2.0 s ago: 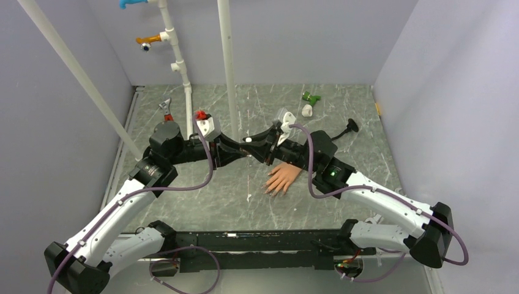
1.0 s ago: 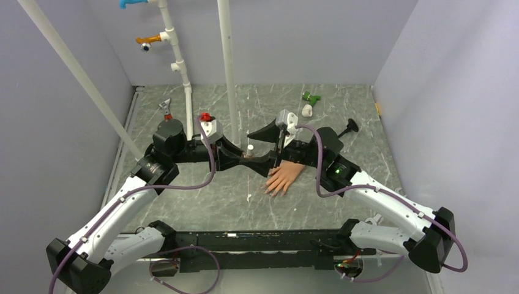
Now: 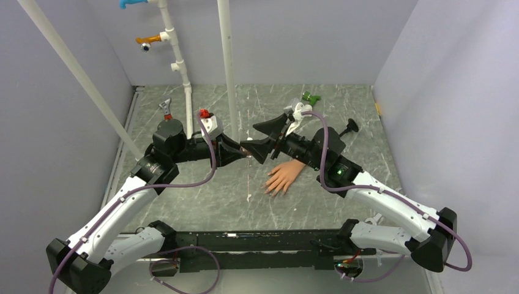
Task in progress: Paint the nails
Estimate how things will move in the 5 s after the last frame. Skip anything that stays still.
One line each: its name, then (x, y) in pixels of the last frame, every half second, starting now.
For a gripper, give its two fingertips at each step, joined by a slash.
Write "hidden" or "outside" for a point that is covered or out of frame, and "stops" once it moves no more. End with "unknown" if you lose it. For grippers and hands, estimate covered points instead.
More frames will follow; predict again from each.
pink nail polish bottle: (246, 152) (244, 149) (244, 150) (245, 151) (246, 158) (246, 160) (245, 154) (243, 145) (239, 141) (239, 141) (242, 146)
white nail polish brush cap: (248, 142) (247, 139) (247, 140) (247, 142) (249, 149) (249, 151) (248, 145) (245, 136) (242, 132) (242, 131) (244, 136)
robot's left gripper: (245, 150)/(246, 154) (244, 147)/(245, 151) (243, 146)/(245, 150) (244, 148)/(245, 152) (245, 156)/(246, 160) (246, 159)/(246, 163) (244, 152)/(245, 156) (242, 144)/(243, 148) stops
robot's right gripper: (240, 141)/(253, 126) (239, 139)/(247, 133) (241, 136)/(245, 134) (240, 140)/(244, 137) (242, 150)/(244, 146) (239, 164)/(245, 147) (244, 152)/(255, 136) (242, 131)/(254, 123) (236, 131)/(248, 123) (236, 131)/(241, 128) (238, 134)/(241, 132)

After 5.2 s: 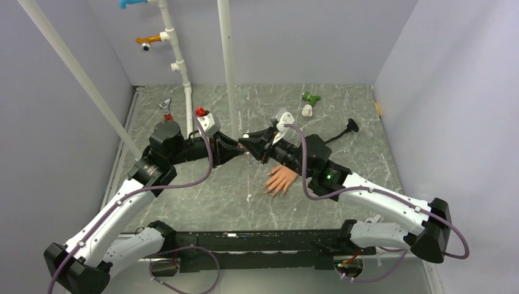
pink nail polish bottle: (242, 148) (246, 157) (245, 154) (243, 145) (239, 140) (237, 139) (238, 139) (241, 143) (242, 150) (244, 154) (242, 148)
white nail polish brush cap: (245, 138) (247, 149) (248, 146) (245, 136) (241, 130) (240, 129) (240, 130) (243, 133) (244, 141) (245, 145) (244, 139)
robot's right gripper: (240, 138)/(242, 135) (242, 149)/(244, 145) (240, 158)/(247, 139) (248, 136)/(263, 123) (242, 129)/(259, 121) (237, 130)/(252, 123) (236, 127)/(242, 124) (239, 130)/(243, 128) (241, 139)/(243, 136) (242, 148)/(244, 141) (240, 143)/(252, 125)

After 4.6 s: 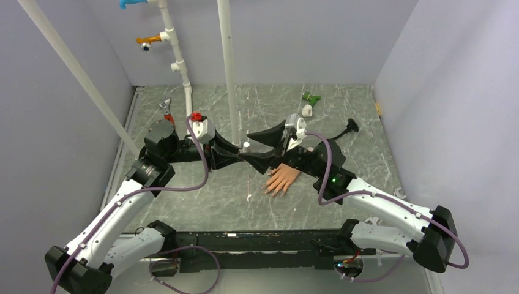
pink nail polish bottle: (244, 154) (241, 145) (237, 143) (234, 143) (235, 144) (236, 146) (240, 152) (244, 159) (246, 161) (241, 152) (236, 142)
white nail polish brush cap: (246, 146) (243, 136) (241, 134) hidden hidden hidden hidden (249, 151) (250, 154) hidden hidden
robot's left gripper: (243, 153)/(243, 157) (240, 144)/(241, 148) (236, 142)/(239, 146) (234, 141)/(237, 145) (234, 142)/(237, 145) (234, 142)/(237, 145) (241, 150)/(242, 154) (243, 161)/(244, 166) (244, 160)/(245, 165) (242, 150)/(244, 154) (237, 140)/(239, 143)
robot's right gripper: (240, 152)/(247, 135) (240, 138)/(253, 123) (232, 131)/(247, 121) (233, 134)/(246, 128) (234, 135)/(242, 132) (235, 135)/(239, 133) (240, 145)/(243, 142) (241, 158)/(243, 154) (237, 170)/(247, 147) (244, 139)/(264, 127) (234, 131)/(251, 125)

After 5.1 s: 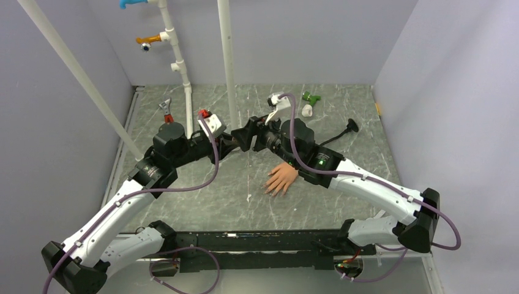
pink nail polish bottle: (235, 141) (236, 142) (239, 146) (241, 151) (242, 155) (240, 150) (235, 139) stops
white nail polish brush cap: hidden hidden (244, 139) (245, 142) (247, 147) hidden (238, 131) (237, 131) (237, 130) hidden hidden
robot's left gripper: (236, 139)/(239, 143) (237, 139)/(239, 143) (239, 143)/(241, 146) (242, 152)/(243, 157) (243, 155)/(244, 159) (240, 149)/(242, 153) (233, 138)/(235, 142) stops
robot's right gripper: (233, 131)/(248, 125) (235, 128)/(238, 127) (236, 133)/(239, 131) (236, 145)/(238, 142) (233, 151)/(242, 137) (238, 137)/(254, 123) (244, 119)/(263, 113) (233, 124)/(255, 117) (239, 117)/(257, 114) (233, 126)/(244, 124) (231, 131)/(239, 129)

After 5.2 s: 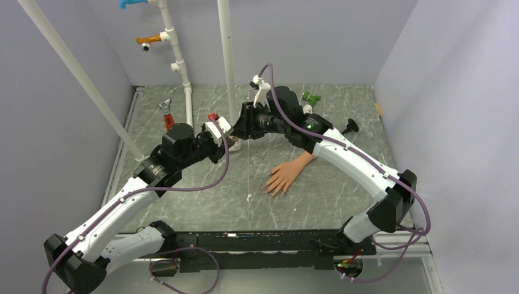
robot's right gripper: (230, 132)/(236, 130) (233, 131)/(236, 130) (234, 136)/(237, 134) (237, 141)/(239, 138) (239, 140)/(241, 137) (243, 132)/(245, 128) (261, 128)/(264, 125) (267, 157)/(270, 155) (261, 181)/(263, 179) (267, 192)/(269, 190) (268, 191)/(270, 189)

